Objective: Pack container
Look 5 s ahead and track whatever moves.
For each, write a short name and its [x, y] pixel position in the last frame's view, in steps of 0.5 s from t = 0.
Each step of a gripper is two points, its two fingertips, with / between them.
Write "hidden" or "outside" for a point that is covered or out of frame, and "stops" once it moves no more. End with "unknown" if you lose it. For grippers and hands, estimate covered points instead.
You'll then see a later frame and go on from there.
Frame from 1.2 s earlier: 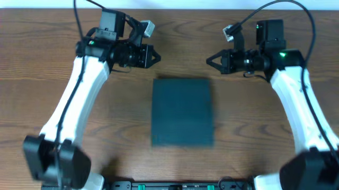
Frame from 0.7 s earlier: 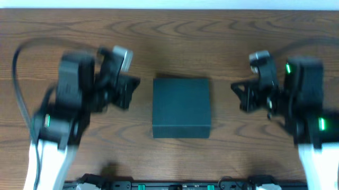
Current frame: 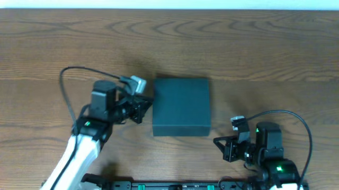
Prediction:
robot's left gripper: [154, 100]/[154, 100] [168, 109]/[168, 110] [168, 109]/[168, 109] [167, 110]/[168, 110] [146, 116]/[147, 117] [120, 121]/[144, 134] [119, 121]/[143, 133] [99, 118]/[127, 126] [94, 118]/[121, 121] stops
robot's right gripper: [215, 140]/[215, 140] [206, 138]/[206, 138] [203, 131]/[203, 131] [198, 131]/[198, 131] [206, 123]/[206, 123] [214, 137]/[235, 132] [214, 138]/[236, 136] [214, 138]/[236, 137] [214, 138]/[236, 137] [214, 138]/[236, 137] [219, 137]/[243, 134]

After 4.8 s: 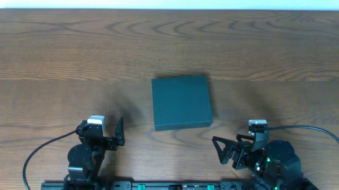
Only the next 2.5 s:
robot's right gripper: [214, 138]/[236, 137] [235, 120]/[264, 119] [231, 125]/[259, 124] stops

